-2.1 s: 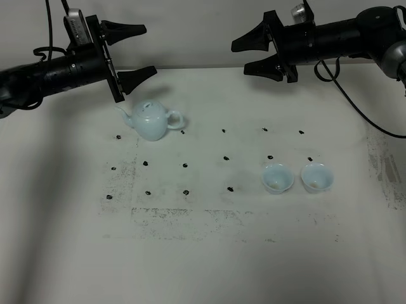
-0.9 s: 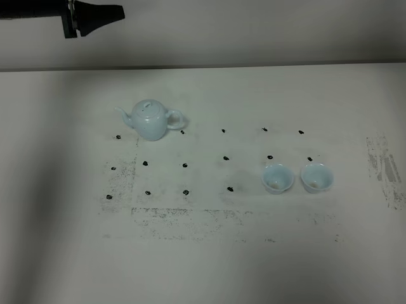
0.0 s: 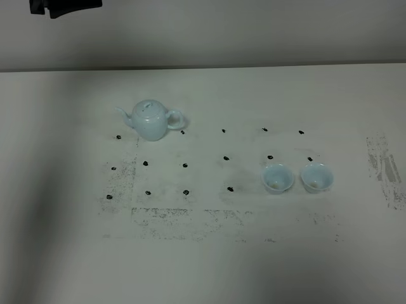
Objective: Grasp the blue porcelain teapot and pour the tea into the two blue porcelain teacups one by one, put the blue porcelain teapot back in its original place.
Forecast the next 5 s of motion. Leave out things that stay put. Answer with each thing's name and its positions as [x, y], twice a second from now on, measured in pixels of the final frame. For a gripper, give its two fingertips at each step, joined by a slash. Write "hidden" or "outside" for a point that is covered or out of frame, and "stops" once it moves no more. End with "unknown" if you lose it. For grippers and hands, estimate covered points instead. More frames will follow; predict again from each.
left gripper: [101, 0]/[102, 2] [101, 0]/[102, 1] [101, 0]/[101, 1] [101, 0]/[101, 1] [101, 0]/[101, 1] [101, 0]/[102, 1] [195, 0]/[193, 13] [190, 36]/[188, 53] [184, 72]/[182, 94] [180, 102]/[178, 126] [181, 108]/[179, 128]

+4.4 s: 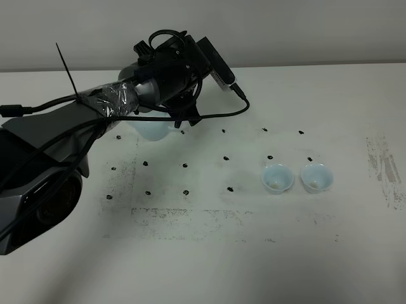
left gripper: [180, 101]/[178, 126] [180, 107]/[179, 128] [181, 112]/[179, 130] [177, 121]/[174, 136] [172, 126]/[169, 140] [168, 126]/[165, 140] [165, 126]/[161, 140] [157, 127]/[153, 141] [154, 129]/[151, 142] [150, 128]/[147, 140] [145, 125]/[143, 138]

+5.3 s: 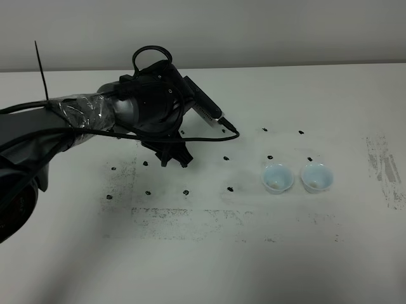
left gripper: [147, 125]/[145, 139] [145, 128]/[143, 141] [144, 131]/[142, 144] [140, 129]/[138, 142] [135, 129]/[134, 142] [134, 130]/[133, 143] [118, 113]/[118, 126] [112, 125]/[109, 139] [116, 128]/[112, 143] [125, 121]/[123, 136] [129, 121]/[128, 135]

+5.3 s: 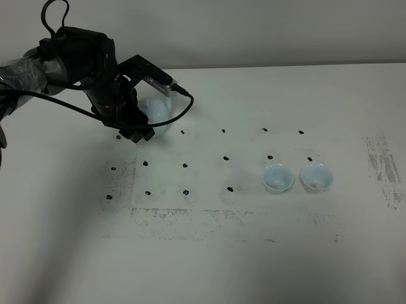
left gripper: [131, 122]/[130, 136] [133, 122]/[132, 137] [133, 123]/[133, 136] [133, 124]/[133, 135] [133, 125]/[133, 134] [133, 125]/[133, 134] [133, 126]/[134, 133] [133, 128]/[135, 131] [133, 128]/[135, 130] [134, 128]/[136, 130] [136, 126]/[138, 128]

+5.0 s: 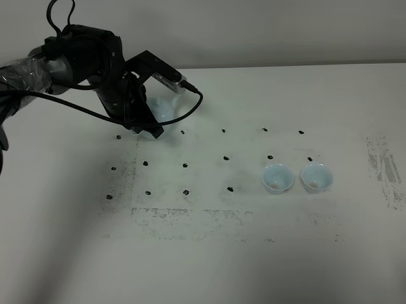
blue porcelain teapot: [157, 115] [163, 109] [198, 101] [233, 93] [268, 85] [276, 102] [282, 108] [287, 116] [288, 121] [289, 127] [290, 133]
left gripper: [136, 126]/[138, 129] [141, 119]/[143, 122] [175, 107]/[176, 110] [209, 94]/[209, 98] [242, 82]/[242, 85] [251, 96]/[250, 99] [257, 99]/[256, 103] [265, 104]/[263, 107] [268, 108]/[265, 111] [270, 111]/[268, 114] [273, 115]/[270, 118]

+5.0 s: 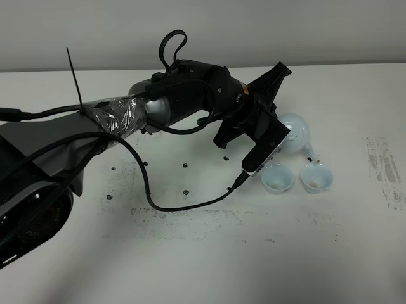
left gripper: [273, 116]/[271, 118] [275, 115]/[272, 118] [276, 114]/[274, 117] [277, 114]/[275, 116] [277, 113]/[274, 115] [279, 112]/[276, 115] [280, 111]/[277, 113] stops

